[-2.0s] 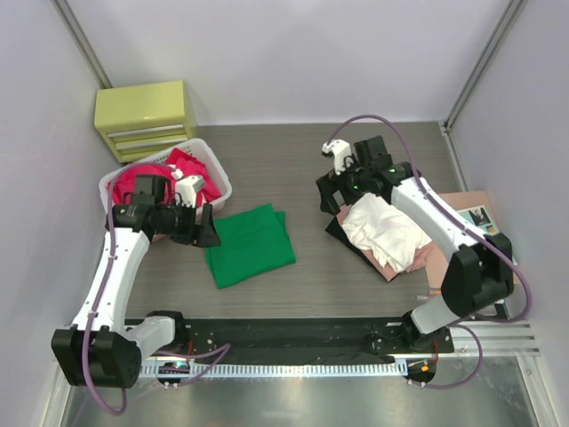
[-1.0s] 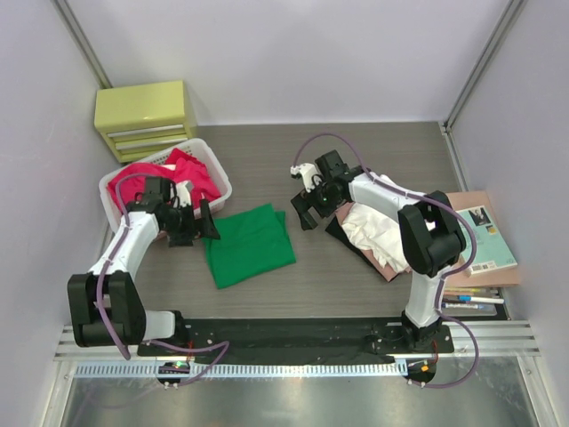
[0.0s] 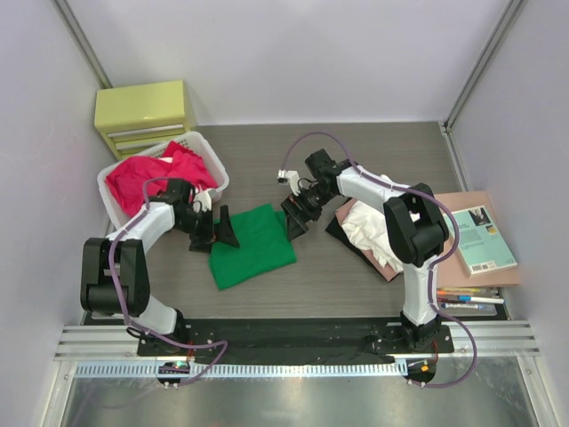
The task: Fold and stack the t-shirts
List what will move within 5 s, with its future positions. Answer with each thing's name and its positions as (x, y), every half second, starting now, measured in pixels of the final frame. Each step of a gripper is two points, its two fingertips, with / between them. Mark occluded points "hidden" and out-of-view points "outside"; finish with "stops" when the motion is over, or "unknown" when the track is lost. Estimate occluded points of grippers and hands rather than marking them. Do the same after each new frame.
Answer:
green t-shirt: (250, 246) (250, 246) (249, 248) (250, 250) (260, 240) (278, 226) (304, 217) (334, 208) (351, 210) (366, 214) (378, 215)
robot's left gripper: (216, 252)/(238, 245) (205, 253)/(230, 247) (206, 253)/(225, 248) (216, 250)/(216, 250) (227, 239)/(227, 239) (241, 219)/(241, 219) (279, 205)/(279, 205) (306, 192)/(306, 192) (320, 193)/(320, 194) (346, 184)/(346, 184) (355, 189)/(355, 189)
robot's right gripper: (288, 239)/(298, 225) (286, 240)/(295, 227) (276, 248)/(283, 237) (279, 245)/(279, 245) (291, 236)/(292, 236) (310, 230)/(310, 230) (333, 221)/(333, 220) (361, 216)/(361, 216) (382, 233)/(382, 233) (395, 233)/(396, 233) (411, 235)/(412, 235)

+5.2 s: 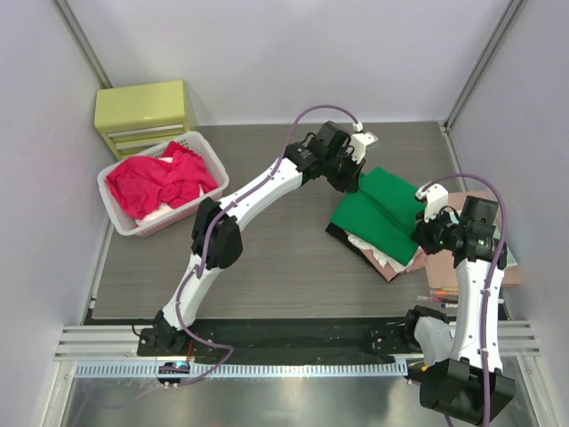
green t-shirt: (380, 214) (388, 212) (388, 218) (389, 224) (389, 226) stops
robot's left gripper: (357, 189)/(357, 189) (362, 184)/(362, 184) (365, 203)/(365, 203) (367, 202)/(367, 202) (367, 197)/(367, 197) (350, 182)/(363, 196) (292, 174)/(308, 186) (236, 166)/(253, 177) (230, 172)/(247, 182) (231, 177)/(248, 187) (232, 177)/(248, 187)
robot's right gripper: (414, 235)/(414, 235) (421, 234)/(421, 233) (421, 248)/(421, 248) (420, 249)/(421, 249) (419, 252)/(419, 251) (411, 255)/(437, 245) (419, 225)/(451, 215) (415, 218)/(443, 216) (429, 242)/(455, 240) (445, 256)/(469, 253) (449, 265)/(471, 264)

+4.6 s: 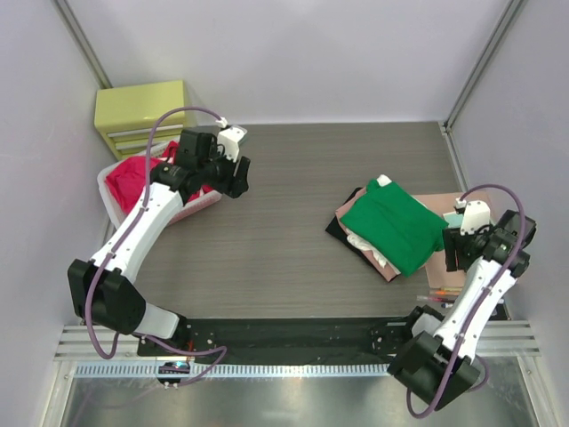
robot's left gripper: (232, 178)/(248, 187) (232, 177)/(248, 187) (230, 177)/(249, 187) (229, 176)/(248, 187) (229, 177)/(247, 188) (230, 178)/(248, 189) (231, 179)/(249, 190) (232, 183)/(250, 195) (230, 187)/(249, 198) (230, 186)/(249, 198) (225, 187)/(246, 200)
robot's right gripper: (447, 261)/(471, 259) (448, 263)/(468, 262) (447, 252)/(478, 250) (442, 249)/(470, 249) (434, 254)/(458, 253) (441, 243)/(471, 242) (455, 226)/(487, 226) (449, 216)/(478, 215) (403, 212)/(403, 212) (393, 199)/(409, 195) (390, 224)/(420, 216)

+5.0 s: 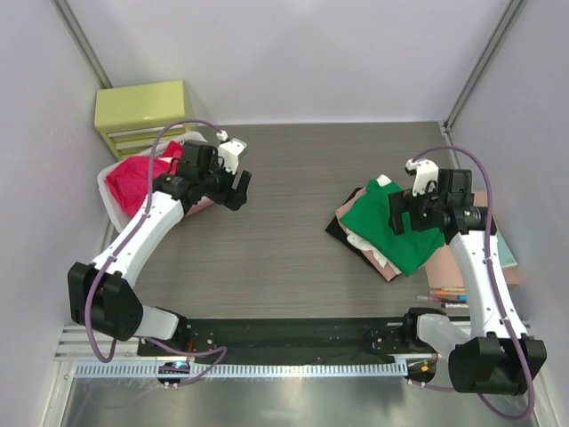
green t-shirt: (394, 226) (394, 227) (394, 228) (394, 228) (394, 228) (394, 228) (394, 228) (394, 227) (393, 225) (392, 223) (389, 205)
white t-shirt: (388, 225) (388, 225) (388, 225) (388, 225) (388, 225) (388, 225) (388, 225) (388, 225) (388, 225) (388, 223) (385, 206)
pink t-shirt: (385, 233) (385, 233) (385, 233) (385, 233) (385, 233) (385, 233) (385, 233) (385, 233) (385, 233) (384, 231) (381, 213)
black t-shirt: (373, 234) (373, 234) (373, 234) (373, 234) (373, 234) (373, 234) (373, 234) (373, 234) (373, 234) (373, 232) (371, 214)
robot's right gripper: (390, 223)/(420, 215) (386, 241)/(414, 234) (394, 198)/(425, 186) (380, 240)/(407, 233) (388, 205)/(418, 194) (378, 242)/(403, 234) (383, 218)/(411, 208) (378, 231)/(405, 223) (376, 234)/(399, 229) (373, 234)/(399, 227) (370, 219)/(396, 214)

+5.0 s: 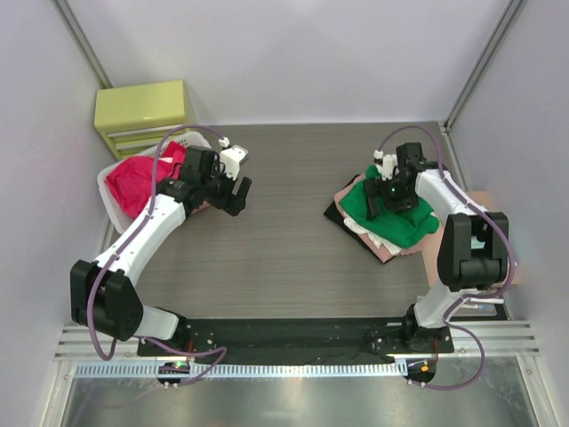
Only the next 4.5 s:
green t-shirt: (389, 208) (384, 166) (404, 146) (424, 148) (431, 150) stops
white t-shirt: (386, 209) (381, 169) (401, 150) (421, 151) (427, 152) stops
pink t-shirt: (381, 216) (379, 176) (400, 156) (419, 157) (425, 157) stops
black t-shirt: (371, 218) (369, 178) (391, 158) (410, 158) (416, 158) stops
robot's left gripper: (223, 192)/(245, 205) (222, 191)/(244, 204) (219, 191)/(241, 206) (220, 193)/(242, 207) (220, 196)/(242, 210) (210, 197)/(233, 208) (132, 165)/(169, 162) (114, 176)/(152, 164) (116, 180)/(152, 167) (122, 195)/(158, 183)
robot's right gripper: (370, 217)/(396, 211) (368, 171)/(395, 168) (391, 149)/(418, 151) (416, 150)/(444, 154) (418, 131)/(447, 135) (447, 111)/(494, 109) (392, 160)/(424, 160) (408, 140)/(445, 142) (410, 158)/(447, 162) (414, 163)/(450, 169)

